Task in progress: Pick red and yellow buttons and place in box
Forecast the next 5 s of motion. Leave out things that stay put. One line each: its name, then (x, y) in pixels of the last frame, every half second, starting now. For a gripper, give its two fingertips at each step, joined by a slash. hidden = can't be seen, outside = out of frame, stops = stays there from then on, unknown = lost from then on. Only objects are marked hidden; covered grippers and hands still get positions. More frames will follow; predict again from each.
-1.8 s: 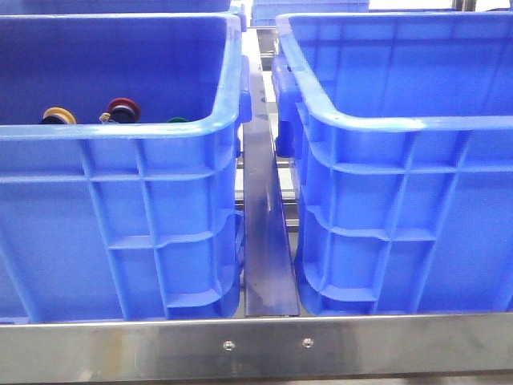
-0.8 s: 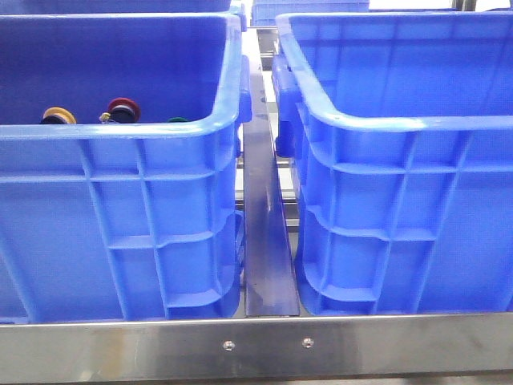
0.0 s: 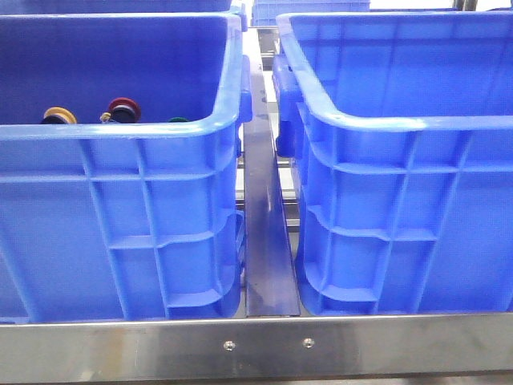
red push button: (120, 115) (120, 115) (120, 115) (120, 115) hidden (130, 26) hidden hidden hidden hidden hidden
left gripper: outside (8, 19)/(90, 11) (55, 82)/(131, 79) (89, 126)/(147, 125) (100, 118)/(131, 113) (123, 63)/(147, 54) outside outside outside outside outside

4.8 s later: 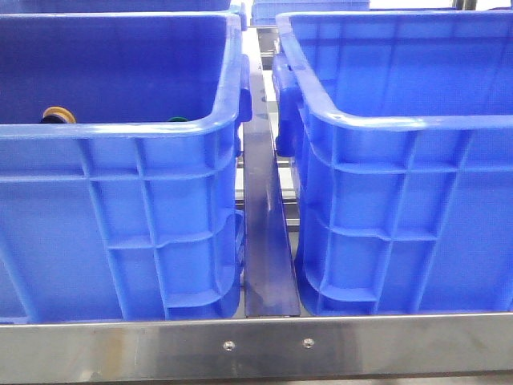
red push button: hidden hidden hidden hidden (491, 48) (465, 74) (431, 108) (428, 111) hidden (430, 117) (430, 117)
right gripper: outside outside outside outside (489, 26)/(511, 34) (457, 55)/(483, 62) (414, 97)/(442, 102) (406, 109)/(442, 113) (403, 110)/(455, 115) (405, 66)/(468, 75) outside

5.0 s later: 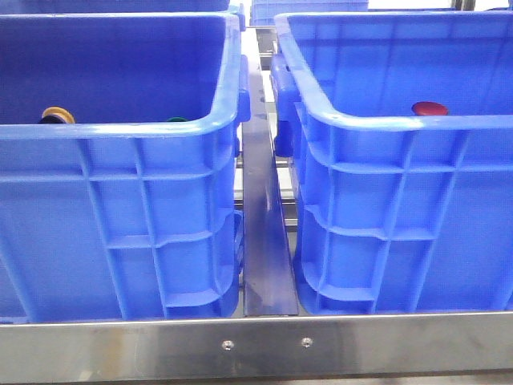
yellow push button: (56, 121) (56, 121) (56, 121) (56, 121) (56, 121) (56, 121) hidden (45, 92) hidden hidden hidden
left gripper: outside outside outside (0, 32)/(21, 28) (2, 108)/(41, 106) (13, 132)/(67, 133) (28, 133)/(59, 127) (49, 74)/(74, 67) (82, 3)/(103, 1) outside outside

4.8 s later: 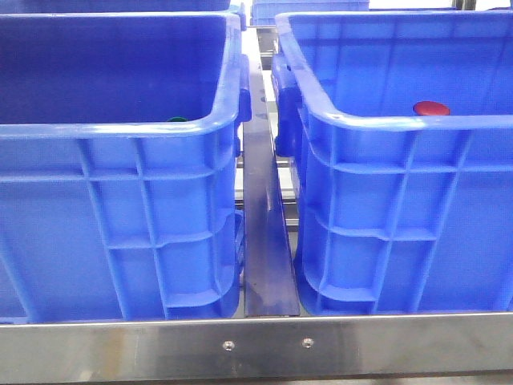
right gripper: outside outside outside outside outside outside outside (492, 91)/(511, 97) (479, 85)/(511, 92) (469, 81)/(511, 88) outside

